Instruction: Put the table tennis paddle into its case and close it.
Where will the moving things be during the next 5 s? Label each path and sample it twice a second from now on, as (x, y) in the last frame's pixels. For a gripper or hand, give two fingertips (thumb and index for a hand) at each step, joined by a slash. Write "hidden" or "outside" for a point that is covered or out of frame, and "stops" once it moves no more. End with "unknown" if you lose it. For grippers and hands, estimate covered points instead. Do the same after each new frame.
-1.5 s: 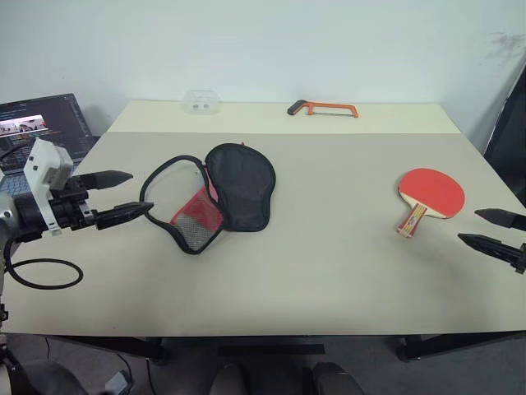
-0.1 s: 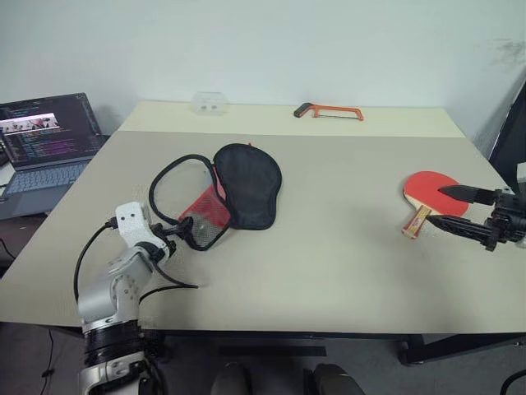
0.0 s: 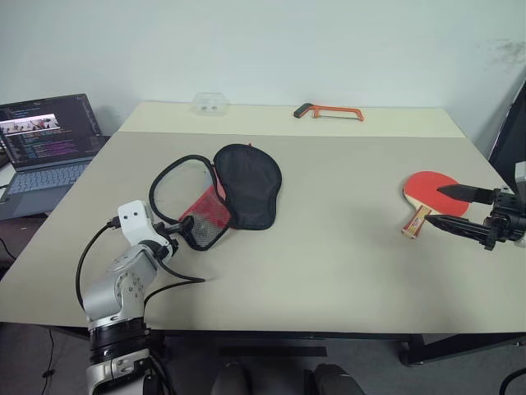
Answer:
red and black paddle case: (217, 193) (239, 183) (260, 173) (280, 172) (279, 168) (288, 168) (301, 170) (294, 170) (278, 169) (274, 169) (271, 170)
white and blue plush keychain: hidden hidden (243, 170) hidden (239, 174) hidden (235, 169) (234, 170) stops
left gripper: (193, 221)/(189, 216) (210, 200)/(205, 196) (226, 179)/(221, 175) (263, 175)/(259, 171) (246, 169)/(242, 164) (261, 172)/(257, 167) (291, 161)/(287, 156) (275, 163)/(270, 159) (239, 174)/(234, 170) (234, 187)/(222, 176) (229, 200)/(210, 183)
right gripper: (424, 216)/(436, 189) (422, 215)/(435, 188) (420, 213)/(433, 187) (419, 213)/(433, 186) (418, 212)/(433, 186) (416, 212)/(431, 185) (417, 208)/(431, 180) (417, 209)/(431, 180) (417, 209)/(431, 180) (384, 196)/(402, 175) (351, 182)/(373, 169)

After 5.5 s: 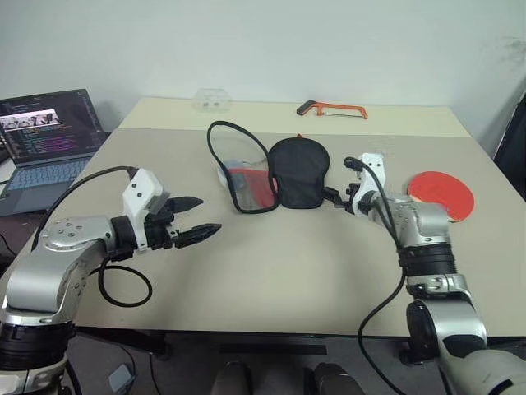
red and black paddle case: (270, 170) (266, 170) (263, 170) (275, 175) (296, 177) (305, 180) (304, 180) (301, 180) (301, 180) (299, 180) (296, 179)
red table tennis paddle: (438, 202) (434, 200) (434, 200) (434, 200) (438, 200) (438, 200) (438, 200) (434, 198) (431, 196) (394, 168) (336, 142)
white and blue plush keychain: (231, 173) (227, 173) (224, 173) (229, 175) (242, 172) (251, 171) (250, 171) (246, 171) (246, 171) (243, 171) (240, 171)
left gripper: (222, 225)/(204, 201) (220, 231)/(201, 207) (220, 230)/(201, 207) (221, 226)/(201, 202) (225, 226)/(206, 202) (226, 226)/(207, 202) (224, 225)/(208, 200) (233, 221)/(219, 194) (233, 222)/(218, 195) (231, 223)/(215, 196) (230, 224)/(213, 198)
right gripper: (321, 192)/(344, 183) (303, 196)/(324, 183) (308, 198)/(313, 194) (327, 193)/(331, 190) (348, 200)/(352, 197) (358, 207)/(363, 202) (374, 188)/(399, 181) (405, 212)/(431, 208) (405, 211)/(423, 210) (380, 187)/(391, 187) (335, 167)/(345, 165)

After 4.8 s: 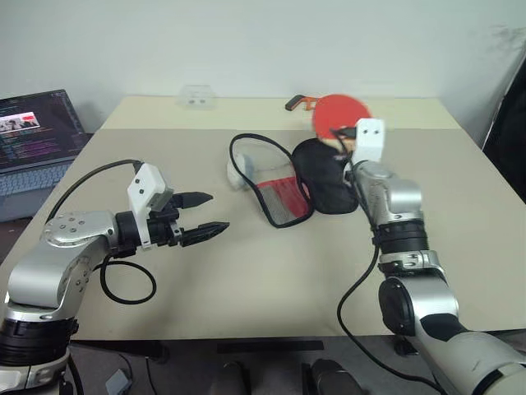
red and black paddle case: (296, 179) (296, 179) (296, 179) (299, 179) (304, 179) (309, 178) (323, 176) (333, 176) (335, 176) (332, 176) (325, 176)
red table tennis paddle: (343, 132) (327, 157) (326, 165) (328, 171) (334, 172) (336, 173) (335, 172) (335, 172) (336, 173) (333, 173) (326, 172)
white and blue plush keychain: (240, 171) (240, 171) (240, 171) (243, 171) (250, 170) (252, 170) (252, 170) (254, 170) (257, 170) (254, 171) (249, 171)
left gripper: (230, 223)/(214, 197) (229, 226)/(211, 199) (228, 226)/(210, 199) (227, 223)/(208, 197) (236, 213)/(222, 194) (264, 198)/(260, 193) (310, 179)/(305, 175) (305, 173)/(298, 165) (251, 194)/(235, 174) (242, 213)/(219, 186) (243, 215)/(219, 188)
right gripper: (339, 158)/(350, 156) (327, 180)/(338, 179) (325, 185)/(339, 183) (333, 175)/(353, 172) (357, 176)/(379, 162) (369, 204)/(388, 174) (365, 202)/(386, 172) (362, 192)/(376, 172) (369, 185)/(368, 177) (375, 202)/(365, 185) (353, 203)/(348, 187)

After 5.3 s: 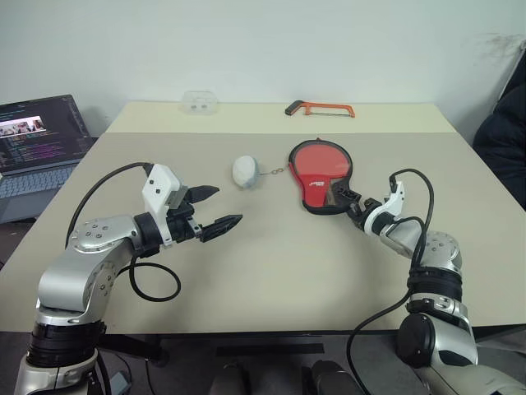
red and black paddle case: (321, 175) (318, 175) (314, 175) (314, 192) (306, 236) (303, 263) (301, 270) (305, 271) (309, 271) (311, 271) (313, 269)
red table tennis paddle: (321, 172) (318, 172) (314, 172) (314, 188) (306, 230) (302, 256) (300, 262) (304, 262) (308, 262) (310, 262) (312, 261)
white and blue plush keychain: (246, 172) (244, 172) (242, 173) (246, 173) (247, 181) (248, 195) (247, 200) (251, 199) (256, 198) (260, 197) (266, 193)
left gripper: (243, 216)/(219, 189) (246, 217)/(224, 190) (248, 218)/(225, 191) (247, 219)/(225, 191) (248, 221)/(228, 192) (249, 222)/(229, 192) (250, 222)/(230, 193) (251, 217)/(232, 189) (257, 205)/(240, 180) (263, 204)/(250, 182) (268, 206)/(258, 185)
right gripper: (340, 204)/(337, 188) (329, 200)/(325, 185) (321, 194)/(322, 184) (320, 212)/(322, 203) (318, 256)/(319, 246) (316, 284)/(317, 274) (315, 296)/(315, 284) (310, 293)/(314, 275) (294, 267)/(307, 246) (281, 251)/(300, 228) (278, 251)/(299, 229)

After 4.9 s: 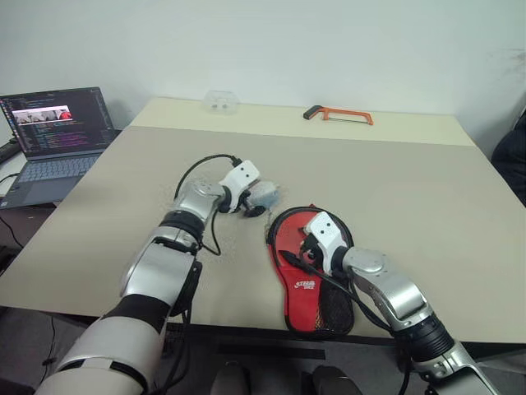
white and blue plush keychain: (262, 196) (279, 182) (299, 178) (323, 194) (334, 202) (337, 202) (336, 201) (335, 201) (333, 199) (342, 193) (357, 186)
white handheld controller: hidden hidden (54, 152) (45, 198) (8, 220) hidden hidden hidden hidden hidden hidden
left gripper: (265, 209)/(255, 187) (280, 195)/(272, 177) (299, 188)/(293, 172) (322, 202)/(317, 186) (330, 209)/(323, 183) (319, 215)/(309, 186) (292, 243)/(282, 210) (303, 254)/(283, 227) (313, 247)/(290, 223) (318, 243)/(294, 222) (323, 241)/(298, 224)
right gripper: (279, 251)/(299, 229) (277, 251)/(298, 230) (274, 253)/(295, 232) (270, 257)/(292, 236) (267, 259)/(288, 237) (288, 251)/(307, 227) (334, 236)/(346, 203) (328, 206)/(346, 185) (323, 203)/(335, 185) (334, 198)/(340, 180) (350, 190)/(353, 174)
human hand: outside outside (59, 164)/(67, 131) (42, 217)/(84, 178) (1, 227)/(56, 194) outside outside outside outside outside outside

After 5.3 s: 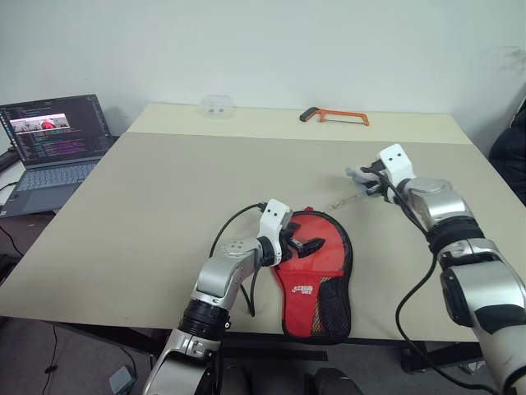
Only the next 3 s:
white and blue plush keychain: (367, 181) (371, 244) (368, 317) (364, 389) (379, 318) (381, 316) (390, 319)
left gripper: (325, 239)/(301, 225) (324, 243)/(300, 227) (322, 247)/(300, 229) (321, 251)/(299, 232) (319, 250)/(298, 232) (295, 259)/(278, 237) (157, 253)/(143, 222)
right gripper: (360, 185)/(361, 170) (369, 249)/(369, 233) (367, 321)/(368, 304) (366, 393)/(367, 375) (382, 328)/(381, 303) (385, 321)/(378, 287) (471, 295)/(479, 272)

